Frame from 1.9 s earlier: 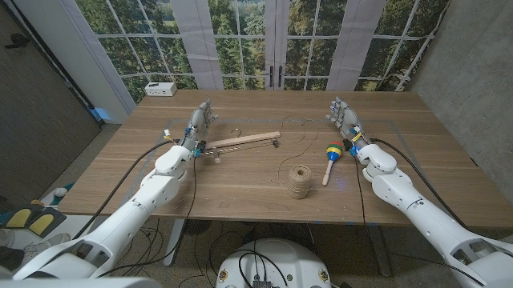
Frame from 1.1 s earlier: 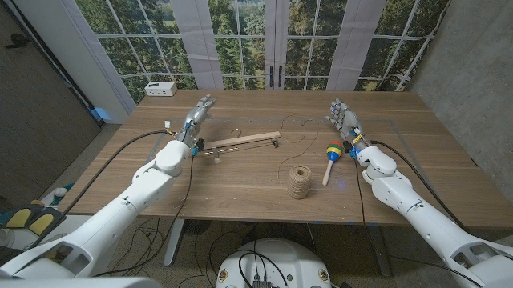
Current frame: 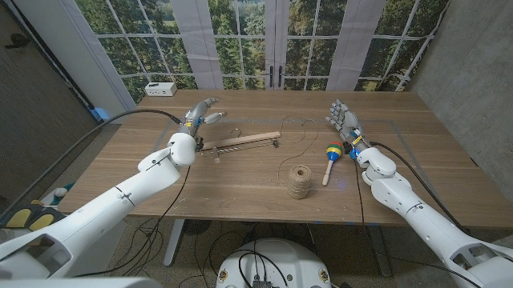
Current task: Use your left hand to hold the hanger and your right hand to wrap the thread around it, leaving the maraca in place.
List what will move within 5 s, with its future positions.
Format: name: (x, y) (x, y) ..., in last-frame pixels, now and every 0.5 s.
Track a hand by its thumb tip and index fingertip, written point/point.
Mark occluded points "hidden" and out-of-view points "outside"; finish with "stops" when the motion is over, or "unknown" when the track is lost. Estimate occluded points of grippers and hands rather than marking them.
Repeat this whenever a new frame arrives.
left robot hand: (226, 114)/(218, 99) (228, 118)/(217, 102) (228, 123)/(218, 109) (226, 132)/(216, 117) (224, 141)/(215, 126) (223, 143)/(216, 129) (222, 145)/(218, 132) stops

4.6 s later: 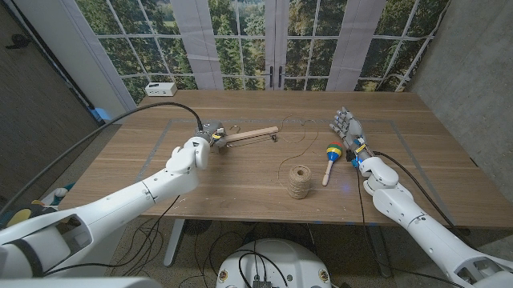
wooden clip hanger: (237, 138) (237, 137) (236, 136) (237, 134) (237, 127) (239, 123) (239, 120) (240, 116) (241, 113) stops
left robot hand: (221, 146)/(221, 132) (220, 146)/(221, 132) (220, 146)/(220, 132) (218, 140)/(221, 126) (217, 130)/(221, 118) (217, 123)/(223, 112) (217, 117)/(222, 107) (216, 114)/(222, 103) (216, 111)/(221, 101) stops
right robot hand: (330, 126)/(337, 111) (331, 126)/(338, 112) (332, 126)/(339, 112) (332, 123)/(338, 110) (332, 123)/(339, 110) (333, 125)/(338, 111) (330, 127)/(331, 114) (322, 131)/(326, 119) (313, 135)/(321, 124) (304, 142)/(317, 130) (299, 153)/(315, 137)

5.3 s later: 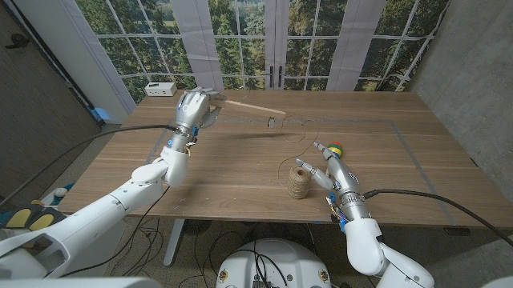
spool of twine: (299, 182) (299, 182) (299, 182) (299, 182) (300, 179) (302, 175) (307, 164) (312, 143) (315, 127) (316, 109) (316, 92)
right robot hand: (297, 160)/(314, 143) (291, 171)/(312, 149) (288, 177)/(307, 154) (284, 182)/(302, 159) (284, 180)/(304, 159) (287, 174)/(309, 156) (292, 162)/(315, 147) (297, 139)/(322, 127) (299, 121)/(327, 113) (301, 103)/(329, 95) (299, 87)/(328, 77)

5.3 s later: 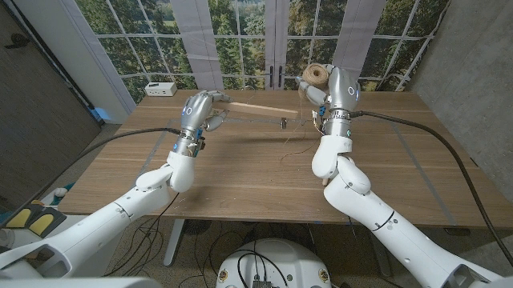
wooden clip hanger: (252, 110) (250, 109) (248, 107) (247, 104) (247, 101) (248, 100) (250, 101) (253, 102) (256, 103) (258, 100) (259, 97)
spool of twine: (313, 82) (314, 73) (316, 63) (327, 66) (339, 73) (341, 79) (332, 75) (317, 67) (302, 58) (298, 63) (298, 71)
left robot hand: (228, 111)/(230, 98) (225, 111)/(226, 98) (223, 110)/(223, 97) (222, 108)/(223, 95) (224, 105)/(224, 93) (223, 105)/(224, 92) (224, 106)/(225, 93) (227, 107)/(228, 94) (229, 109)/(231, 96) (233, 106)/(234, 93) (237, 102)/(238, 89)
right robot hand: (297, 78)/(325, 66) (298, 71)/(325, 57) (300, 64)/(325, 47) (309, 66)/(337, 50) (318, 72)/(349, 56) (322, 79)/(351, 64) (315, 77)/(341, 61) (301, 71)/(325, 50) (287, 64)/(308, 39) (283, 69)/(304, 42) (281, 77)/(303, 49)

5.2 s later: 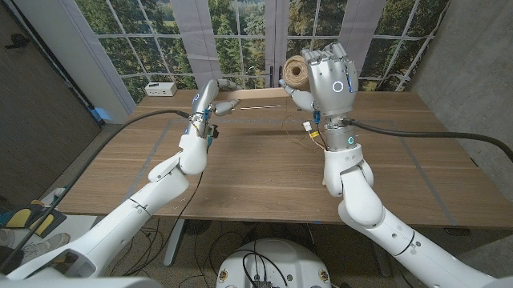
wooden clip hanger: (260, 95) (264, 89) (268, 82) (273, 78) (278, 76) (282, 74) (285, 75) (283, 84) (281, 93) (278, 101) (276, 108)
spool of twine: (297, 74) (301, 94) (301, 111) (301, 123) (307, 129) (313, 135) (319, 136) (325, 121) (331, 105) (332, 92) (325, 77)
left robot hand: (238, 101)/(239, 87) (242, 95)/(240, 81) (245, 90)/(247, 76) (252, 86)/(253, 74) (254, 86)/(256, 72) (256, 85)/(258, 71) (258, 86)/(259, 72) (255, 94)/(258, 80) (252, 102)/(257, 88) (250, 107)/(256, 94) (248, 110)/(255, 99)
right robot hand: (281, 81)/(303, 51) (286, 101)/(307, 74) (287, 117)/(307, 93) (287, 130)/(305, 107) (294, 135)/(312, 114) (301, 140)/(319, 121) (308, 141)/(326, 123) (314, 126)/(333, 109) (320, 112)/(339, 94) (321, 98)/(340, 79) (314, 83)/(332, 62)

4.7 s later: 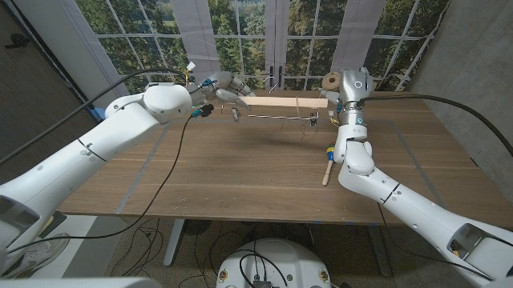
wooden clip hanger: (277, 103) (276, 110) (273, 111) (272, 108) (274, 104) (277, 102) (280, 100) (282, 97) (284, 92) (285, 87) (289, 79)
spool of twine: (331, 86) (321, 70) (311, 57) (307, 48) (309, 49) (312, 62) (314, 75) (316, 90) (316, 117) (315, 143) (313, 158)
left robot hand: (249, 109)/(256, 97) (247, 110)/(255, 101) (247, 110)/(255, 101) (249, 108)/(254, 97) (250, 104)/(254, 92) (253, 101)/(257, 90) (256, 99)/(260, 88) (259, 97)/(263, 85) (261, 93)/(264, 80) (264, 88)/(265, 75) (266, 86)/(265, 71)
right robot hand: (321, 92)/(339, 74) (309, 77)/(328, 55) (299, 65)/(316, 40) (294, 57)/(311, 29) (297, 57)/(312, 28) (301, 73)/(312, 43) (306, 88)/(313, 57) (309, 105)/(313, 74) (305, 131)/(310, 102) (302, 154)/(308, 130) (297, 166)/(303, 139)

